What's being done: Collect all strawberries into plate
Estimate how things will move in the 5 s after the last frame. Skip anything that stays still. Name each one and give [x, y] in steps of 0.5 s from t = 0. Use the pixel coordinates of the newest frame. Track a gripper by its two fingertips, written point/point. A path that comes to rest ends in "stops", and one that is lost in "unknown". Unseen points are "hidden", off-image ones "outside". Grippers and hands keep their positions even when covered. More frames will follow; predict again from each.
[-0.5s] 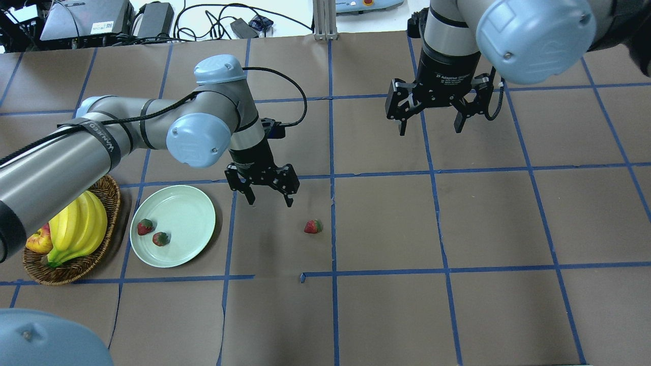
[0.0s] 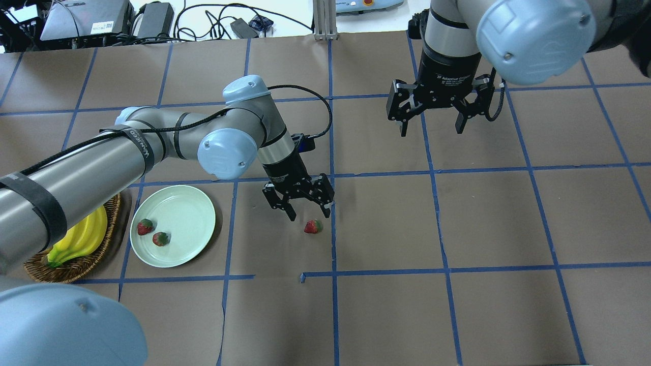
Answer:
red strawberry: [312, 227] [313, 227] [314, 227] [310, 224] [276, 210] [215, 199] [180, 208] [192, 212] [200, 211] stops
robot's left gripper: [293, 218]/[327, 214] [301, 225]/[329, 222] [305, 227]/[326, 225] [304, 225]/[317, 223] [274, 205]/[287, 205] [206, 198]/[219, 199] [171, 209]/[183, 211] [153, 188]/[187, 193] [145, 137]/[188, 137] [151, 124]/[201, 120] [169, 134]/[221, 131]

